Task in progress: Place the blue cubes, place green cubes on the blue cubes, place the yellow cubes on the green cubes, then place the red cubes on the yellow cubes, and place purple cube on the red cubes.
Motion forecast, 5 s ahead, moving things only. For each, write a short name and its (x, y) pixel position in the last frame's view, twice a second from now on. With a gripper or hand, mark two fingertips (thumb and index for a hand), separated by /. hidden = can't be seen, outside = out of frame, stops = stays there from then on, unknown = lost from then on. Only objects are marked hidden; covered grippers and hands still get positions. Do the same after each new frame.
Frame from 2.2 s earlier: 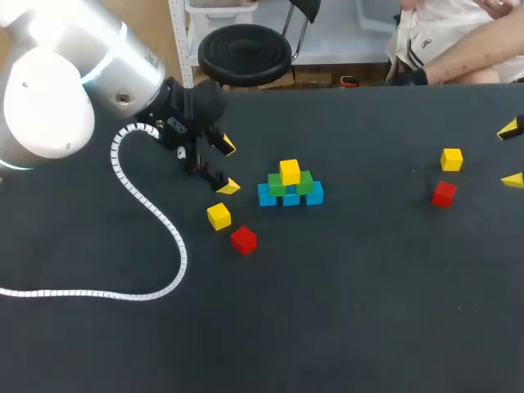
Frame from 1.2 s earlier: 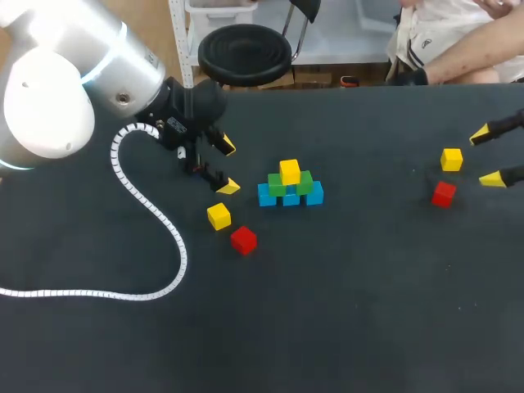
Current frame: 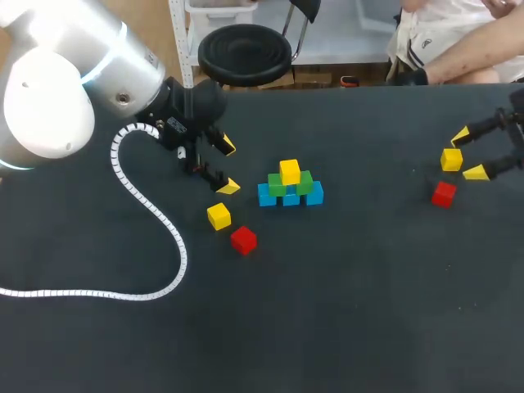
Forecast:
yellow cube: (451, 160) (451, 160) (451, 160) (451, 160) (451, 159) (449, 156) (447, 148) (445, 141) (432, 142) (376, 120) (359, 134)
robot's right gripper: (464, 175)/(453, 145) (458, 164)/(455, 155) (469, 170)/(458, 141) (463, 170)/(450, 137) (455, 165)/(447, 148) (456, 160)/(451, 149) (448, 146)/(443, 134) (449, 141)/(444, 129) (436, 142)/(430, 129) (379, 120)/(373, 107) (355, 131)/(348, 119)

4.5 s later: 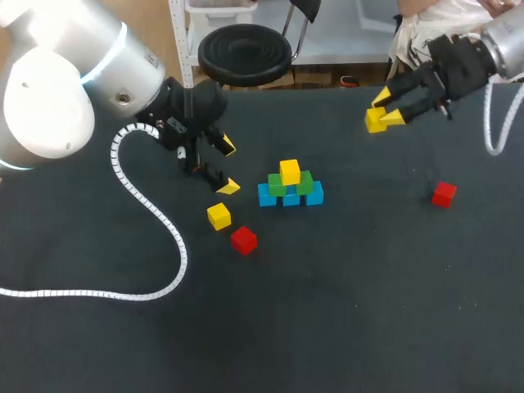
yellow cube: (376, 120) (359, 134) (345, 147) (343, 146) (340, 145) (331, 157) (323, 169) (314, 170) (309, 172) stops
robot's right gripper: (379, 120)/(373, 107) (355, 131)/(348, 119) (348, 148)/(342, 136) (344, 143)/(339, 130) (344, 143)/(338, 130) (333, 153)/(327, 138) (326, 171)/(321, 156) (316, 172)/(311, 158) (312, 174)/(307, 160) stops

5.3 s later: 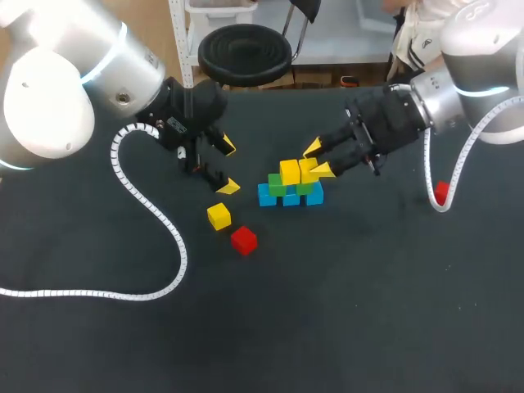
robot's right gripper: (311, 172)/(306, 158) (310, 172)/(305, 158) (309, 171)/(304, 157) (309, 170)/(305, 157) (311, 177)/(300, 149) (314, 180)/(299, 140) (323, 179)/(307, 137) (339, 183)/(324, 140) (359, 194)/(348, 150) (379, 196)/(367, 154) (378, 190)/(366, 151)

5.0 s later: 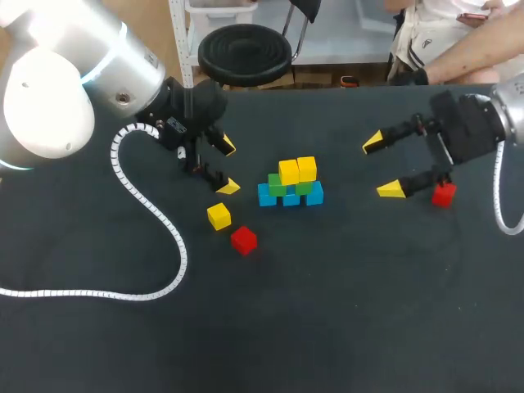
yellow cube: (219, 216) (219, 216) (219, 216) (219, 216) (219, 216) (219, 216) (218, 216) (218, 215) (221, 209) (231, 199) (235, 193)
hand on the right: (482, 8)/(458, 19) (482, 8)/(458, 19) (482, 8)/(463, 19) (481, 8)/(471, 20) (481, 8)/(472, 18) (481, 5)/(474, 13) (483, 1)/(475, 7) outside outside outside outside
robot's left gripper: (230, 153)/(234, 188) (231, 151)/(234, 186) (201, 169)/(209, 207) (182, 196)/(198, 231) (194, 212)/(214, 245) (204, 204)/(224, 235) (204, 201)/(224, 231) (209, 204)/(223, 226) (212, 207)/(219, 217) (229, 193)/(232, 207) (232, 185)/(234, 199)

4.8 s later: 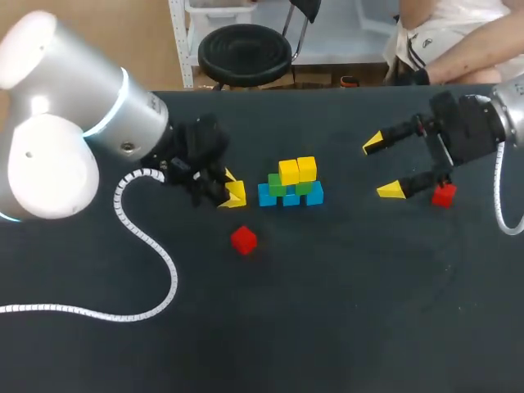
yellow cube: (235, 194) (235, 192) (235, 183) (246, 170) (258, 170) (263, 172) (268, 174) (270, 172) stops
robot's left gripper: (232, 187)/(234, 200) (233, 185)/(234, 199) (230, 174)/(232, 187) (248, 161)/(249, 174) (254, 163)/(256, 176) (261, 165)/(264, 179) (264, 167)/(267, 180) (266, 165)/(268, 178) stops

